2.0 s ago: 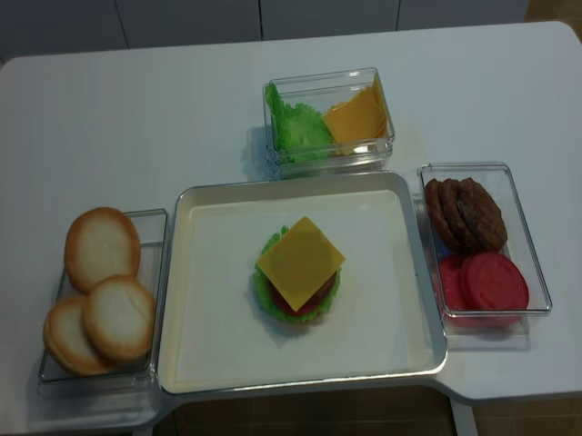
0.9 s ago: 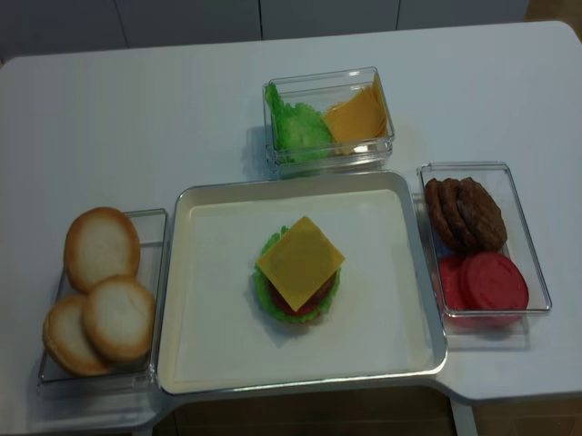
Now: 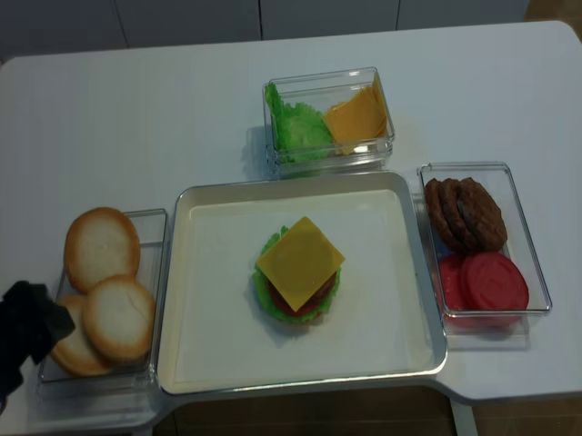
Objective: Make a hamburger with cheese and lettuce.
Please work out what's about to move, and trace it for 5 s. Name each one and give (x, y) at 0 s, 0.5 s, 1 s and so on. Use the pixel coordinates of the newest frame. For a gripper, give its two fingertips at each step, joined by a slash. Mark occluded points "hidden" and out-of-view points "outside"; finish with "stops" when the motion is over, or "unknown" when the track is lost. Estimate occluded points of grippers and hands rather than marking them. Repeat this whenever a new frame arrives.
sesame top bun: (80, 334) (80, 334) (80, 334) (80, 334) (80, 334) (80, 334) (80, 334) (80, 334) (79, 334) (78, 333) (66, 323)
black robot gripper: (42, 288)/(71, 325) (62, 265)/(82, 315) (64, 264)/(81, 313) (64, 267)/(77, 320) (64, 269)/(73, 326) (65, 270)/(71, 329) (70, 268)/(77, 329) (74, 269)/(80, 332) (73, 272)/(73, 335) (72, 275)/(64, 339) (60, 274)/(48, 332)

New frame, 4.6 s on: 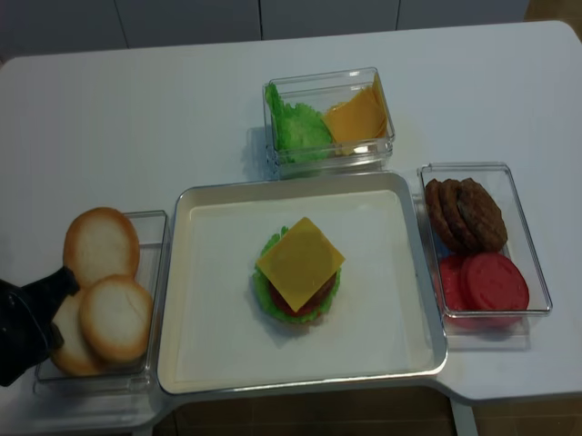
sesame top bun: (78, 333) (63, 320) (47, 307) (30, 282) (5, 204) (100, 195) (194, 185) (261, 200) (293, 247) hidden hidden
black robot gripper: (72, 276)/(62, 340) (57, 274)/(45, 330) (41, 272)/(28, 321) (29, 270)/(15, 313) outside outside outside (256, 186)/(268, 212) (284, 227)/(293, 252) (288, 233)/(295, 257) (290, 236)/(296, 260)

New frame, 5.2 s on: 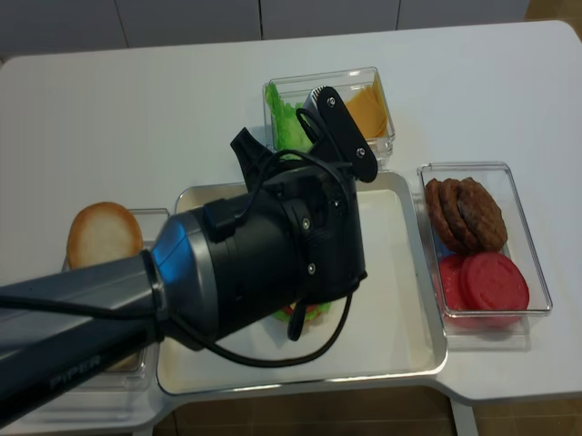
black robot gripper: (290, 236)/(296, 260) (289, 233)/(296, 256) (292, 237)/(298, 261) (293, 239)/(299, 262) (294, 240)/(300, 263) (294, 241)/(301, 265) (295, 243)/(302, 267) (295, 246)/(303, 269) (295, 248)/(304, 271) (293, 248)/(305, 277) (292, 250)/(307, 281)

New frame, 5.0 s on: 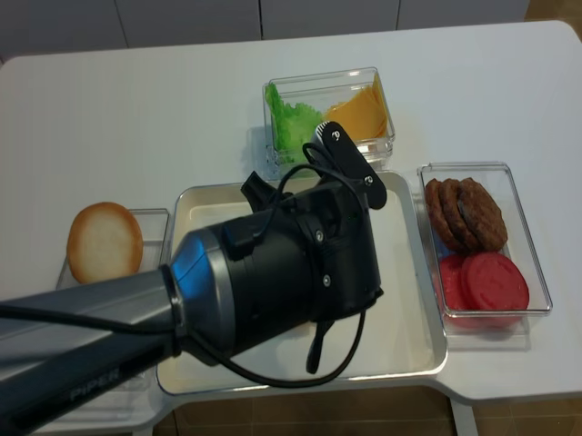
black robot gripper: (292, 250)/(307, 282) (295, 254)/(315, 288) (296, 254)/(316, 290) (306, 236)/(343, 272) (296, 223)/(332, 245) (281, 213)/(308, 218) (271, 211)/(295, 206) (271, 221)/(296, 216) stops

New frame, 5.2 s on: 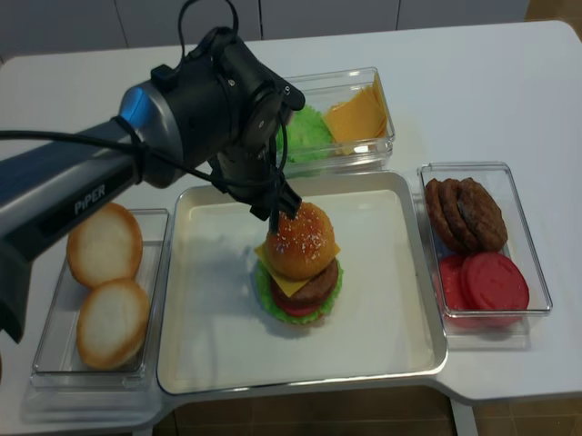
sesame top bun: (300, 241) (300, 244) (300, 246) (300, 250) (299, 254) (299, 255) (299, 257) (298, 260) (297, 261) (297, 261) (299, 267)
burger stack with cheese and lettuce: (299, 278) (299, 282) (298, 286) (298, 290) (298, 294) (297, 295) (297, 297) (297, 300) (296, 301) (296, 301) (298, 307)
black robot gripper: (268, 221)/(294, 215) (280, 219)/(299, 217) (292, 216)/(304, 219) (298, 214)/(307, 219) (298, 212)/(307, 218) (297, 212)/(306, 219) (294, 217)/(305, 222) (292, 219)/(303, 222) (294, 215)/(305, 221) (292, 219)/(303, 223) (292, 226)/(303, 229)

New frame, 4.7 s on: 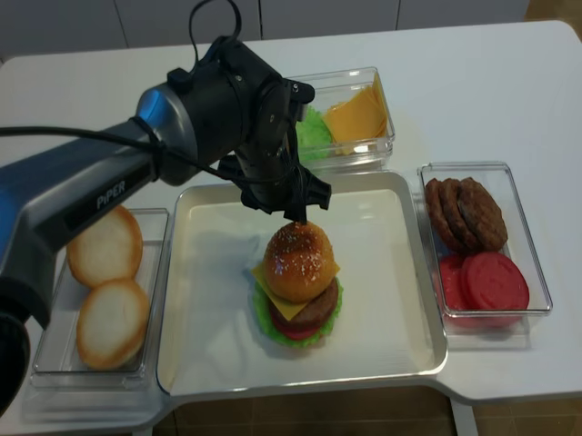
sesame top bun: (298, 262) (299, 271) (300, 281) stops
burger stack with cheese and lettuce: (297, 302) (298, 311) (298, 322) stops
black robot gripper: (293, 221)/(304, 224) (291, 229)/(302, 232) (288, 235)/(298, 239) (288, 202)/(298, 206) (272, 172)/(282, 178) (192, 128)/(203, 133) (100, 56)/(113, 60) (53, 24)/(66, 26) outside outside outside

